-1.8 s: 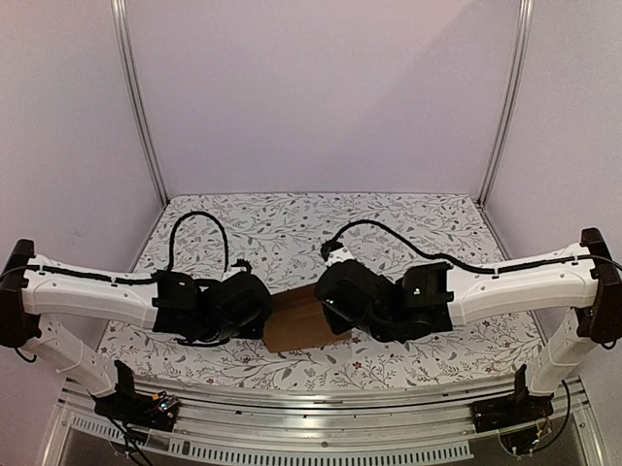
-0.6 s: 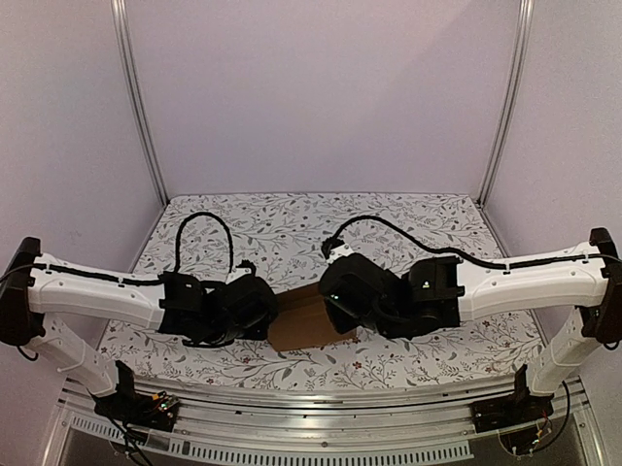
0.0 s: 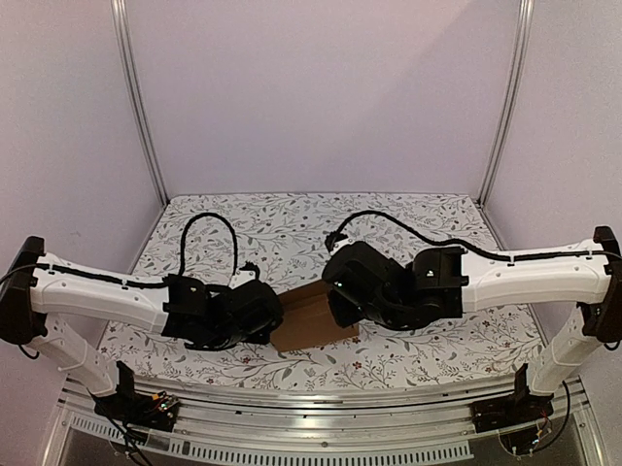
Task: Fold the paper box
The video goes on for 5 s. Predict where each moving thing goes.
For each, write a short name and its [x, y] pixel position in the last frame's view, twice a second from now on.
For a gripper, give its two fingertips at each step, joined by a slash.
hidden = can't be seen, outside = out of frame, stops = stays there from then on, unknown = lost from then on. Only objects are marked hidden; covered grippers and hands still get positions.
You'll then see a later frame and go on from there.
brown cardboard box: [310, 314] [311, 312] [311, 312] [309, 318] [308, 325] stops
robot's left gripper: [260, 321]/[260, 321] [260, 321]/[260, 321] [261, 322]/[261, 322] [259, 321]/[259, 321] [263, 319]/[263, 319] [263, 319]/[263, 319] [263, 319]/[263, 319] [266, 319]/[266, 319] [264, 320]/[267, 320] [243, 325]/[269, 330] [261, 313]/[261, 313]
robot's right gripper: [338, 292]/[338, 292] [337, 289]/[337, 289] [337, 290]/[337, 290] [338, 295]/[338, 294] [349, 322]/[349, 322] [348, 322]/[349, 321] [341, 307]/[357, 301] [322, 268]/[322, 268] [313, 303]/[313, 303] [313, 317]/[313, 317] [311, 317]/[312, 317]

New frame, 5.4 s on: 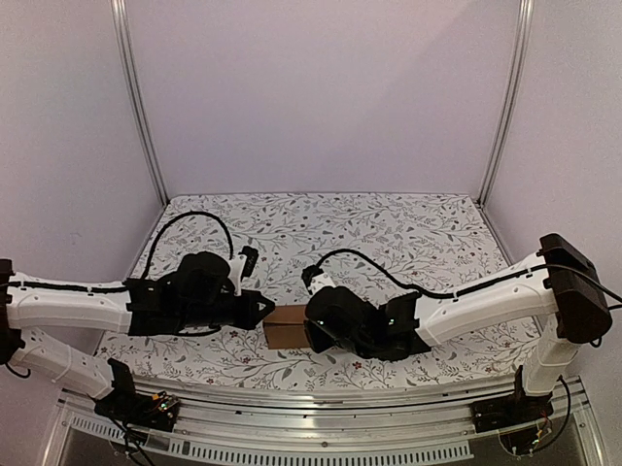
brown cardboard box: [307, 325] [309, 325] [310, 324] [310, 324] [310, 324] [309, 324] [308, 322] [308, 322] [307, 322] [302, 320] [296, 318]
robot's left gripper: [272, 305]/[272, 305] [275, 312]/[275, 312] [274, 313]/[274, 313] [273, 313]/[273, 313] [273, 313]/[273, 313] [273, 313]/[273, 313] [273, 311]/[273, 311] [270, 278]/[276, 278] [282, 287]/[282, 287] [289, 300]/[289, 300] [283, 310]/[283, 310]
robot's right gripper: [311, 317]/[312, 317] [313, 316]/[313, 316] [320, 285]/[320, 285] [343, 314]/[343, 314] [343, 304]/[343, 304] [345, 313]/[346, 313] [349, 312]/[349, 312] [347, 313]/[347, 313] [347, 343]/[347, 343] [344, 327]/[344, 327] [329, 298]/[329, 298]

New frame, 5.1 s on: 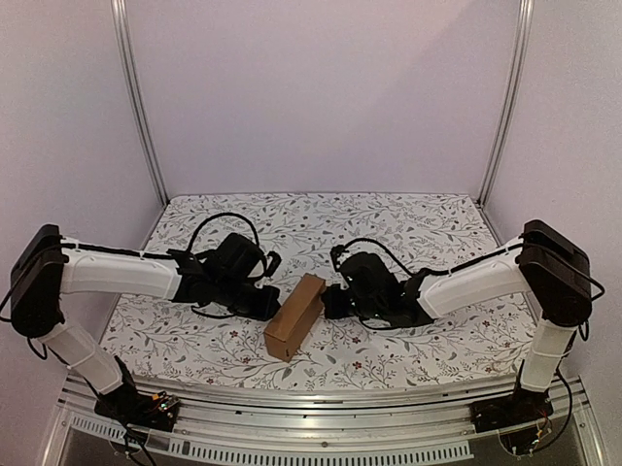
brown cardboard box: [294, 317] [294, 317] [294, 317] [294, 316] [294, 316] [295, 316] [299, 315] [317, 318] [325, 319] stops
robot's left gripper: [280, 311]/[280, 311] [275, 307]/[275, 307] [275, 308]/[275, 308] [279, 311]/[279, 311] [281, 312]/[281, 312] [282, 311]/[282, 311] [288, 307]/[288, 307] [304, 299]/[304, 299] [268, 269]/[293, 275] [207, 220]/[248, 226] [162, 217]/[199, 215]
robot's right gripper: [324, 296]/[324, 296] [309, 287]/[309, 287] [324, 312]/[325, 312] [314, 318]/[315, 318] [301, 317]/[302, 317] [315, 318]/[315, 318] [340, 304]/[341, 304] [373, 279]/[378, 277] [388, 273]/[426, 257] [421, 226]/[465, 210] [464, 198]/[508, 192]

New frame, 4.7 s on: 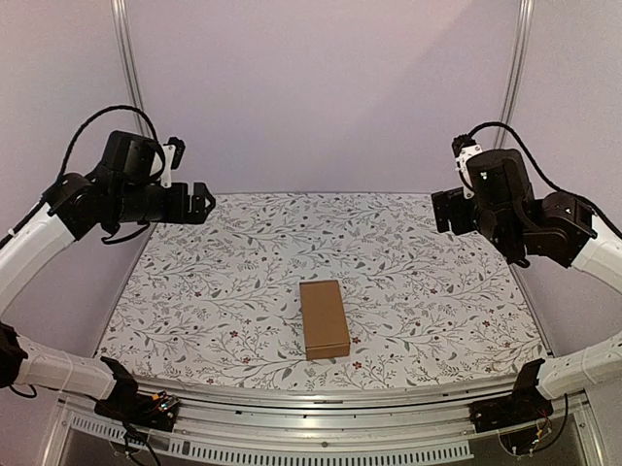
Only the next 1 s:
robot's left gripper: [175, 203]/[214, 204] [159, 216]/[195, 214] [145, 204]/[181, 202]
robot's right gripper: [437, 199]/[483, 187] [460, 225]/[501, 215] [461, 214]/[503, 206]

